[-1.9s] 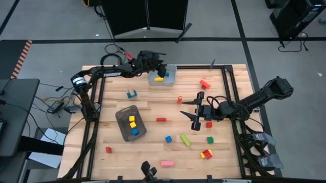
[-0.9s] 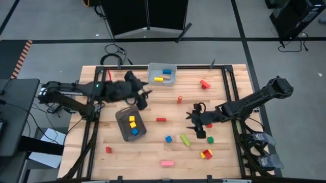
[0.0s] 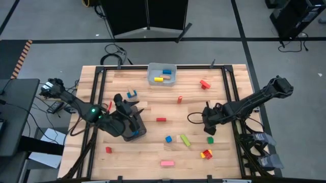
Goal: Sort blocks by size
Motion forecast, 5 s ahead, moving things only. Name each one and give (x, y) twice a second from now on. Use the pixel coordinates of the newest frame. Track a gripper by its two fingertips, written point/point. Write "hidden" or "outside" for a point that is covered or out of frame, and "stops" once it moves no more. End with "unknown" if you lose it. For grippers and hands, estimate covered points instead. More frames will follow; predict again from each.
red cube: hidden hidden hidden hidden (177, 117) (148, 123) (138, 129) (141, 129) hidden (141, 129) (141, 129)
robot's left gripper: (139, 102)/(144, 109) (139, 102)/(144, 109) (139, 102)/(144, 109) (139, 102)/(144, 109) (140, 103)/(144, 109) (136, 105)/(140, 112) (135, 107)/(138, 115) (135, 114)/(138, 121) (159, 135)/(160, 143) (169, 151)/(168, 159) (168, 156)/(166, 167)
robot's right gripper: (207, 125)/(211, 117) (209, 129)/(209, 118) (208, 129)/(208, 119) (208, 126)/(208, 122) (176, 119)/(176, 114) (145, 127)/(145, 122) (136, 130)/(135, 120) (157, 113)/(158, 102) (179, 98)/(181, 89) (184, 98)/(187, 88) (184, 101)/(186, 91)

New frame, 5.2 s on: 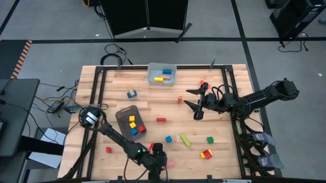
long pink block: (167, 163) (168, 162) (170, 157) (176, 135) (177, 104) (171, 88) (166, 74) stops
blue cube: (169, 139) (169, 139) (169, 139) (169, 139) (169, 139) (169, 139) (169, 139) (169, 139) (169, 139) (169, 139) (149, 131)
robot's left gripper: (166, 158)/(165, 169) (165, 156)/(165, 164) (166, 158)/(166, 162) (175, 132)/(175, 136) (173, 87)/(174, 90) (160, 74)/(162, 76) (162, 71)/(167, 78) (155, 65)/(157, 73) (146, 74)/(149, 82) (144, 77)/(147, 86) (137, 74)/(141, 82)
robot's right gripper: (184, 101)/(186, 91) (184, 101)/(186, 91) (184, 101)/(186, 91) (185, 100)/(187, 90) (186, 98)/(190, 89) (186, 102)/(189, 93) (183, 112)/(185, 102) (173, 138)/(170, 128) (171, 144)/(168, 135) (168, 142)/(166, 137) (148, 135)/(147, 130)

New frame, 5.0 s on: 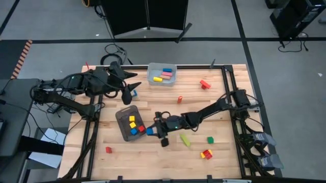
blue cube: (149, 131) (136, 130) (137, 132) stops
robot's left gripper: (137, 74)/(141, 82) (136, 76)/(139, 84) (126, 95)/(130, 102) (117, 132)/(118, 140) (110, 144)/(113, 152) (106, 147)/(109, 154) (102, 148)/(105, 156) (107, 151)/(110, 159) (99, 147)/(110, 151) (103, 147)/(113, 150) (104, 148)/(115, 151)
robot's right gripper: (148, 135)/(147, 130) (135, 132)/(134, 126) (148, 118)/(148, 106) (169, 102)/(171, 92) (170, 102)/(172, 93) (170, 104)/(171, 94) stops

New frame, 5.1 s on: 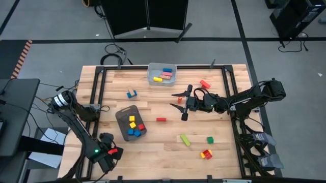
red rectangular block: hidden hidden hidden hidden (147, 99) (161, 70) hidden (164, 80) stops
robot's left gripper: (104, 148)/(115, 151) (107, 149)/(112, 151) (109, 149)/(111, 150) (115, 142)/(117, 143) (145, 99)/(147, 101) (161, 69)/(162, 70) (159, 68)/(164, 71) (147, 66)/(153, 72) (136, 82)/(141, 87) (136, 85)/(141, 90) (140, 87)/(145, 93)
robot's right gripper: (170, 104)/(171, 95) (170, 104)/(171, 95) (170, 104)/(171, 95) (170, 103)/(171, 95) (174, 102)/(176, 93) (184, 103)/(186, 94) (185, 103)/(187, 94) (184, 96)/(187, 89) (188, 107)/(190, 100) (205, 121)/(207, 115) (209, 128)/(216, 122)

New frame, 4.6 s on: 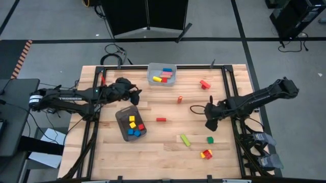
green cube: (210, 140) (210, 140) hidden hidden (210, 140) hidden hidden hidden (144, 119) (136, 128) (136, 129)
robot's left gripper: (137, 86)/(142, 90) (140, 88)/(145, 94) (141, 89)/(146, 95) (142, 88)/(146, 95) (142, 88)/(146, 95) (142, 88)/(146, 95) (142, 88)/(146, 95) (142, 88)/(147, 95) (137, 83)/(142, 89) (135, 86)/(140, 91) (155, 100)/(157, 108)
robot's right gripper: (209, 122)/(212, 116) (208, 130)/(215, 124) (208, 138)/(214, 134) (208, 143)/(217, 139) (207, 143)/(217, 139) (207, 142)/(215, 139) (207, 142)/(212, 140) (183, 127)/(187, 124) (140, 125)/(141, 120) (136, 127)/(139, 116) (174, 102)/(178, 93)

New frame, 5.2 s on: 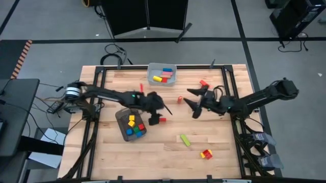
long red block: (161, 119) (161, 120) (161, 116) (160, 92) (159, 68) (162, 72) (164, 74) stops
robot's left gripper: (161, 107)/(162, 115) (162, 116)/(162, 124) (162, 118)/(162, 120) (170, 89)/(171, 91) (159, 70)/(161, 72) (157, 61)/(162, 68) (140, 71)/(144, 77) (134, 79)/(138, 84) (135, 83)/(139, 89) stops
robot's right gripper: (183, 99)/(187, 90) (186, 100)/(190, 91) (187, 99)/(190, 90) (187, 100)/(190, 91) (186, 100)/(189, 92) (184, 104)/(188, 95) (180, 104)/(183, 96) (175, 101)/(180, 94) (177, 124)/(178, 115) (183, 113)/(188, 105) (178, 99)/(184, 92)

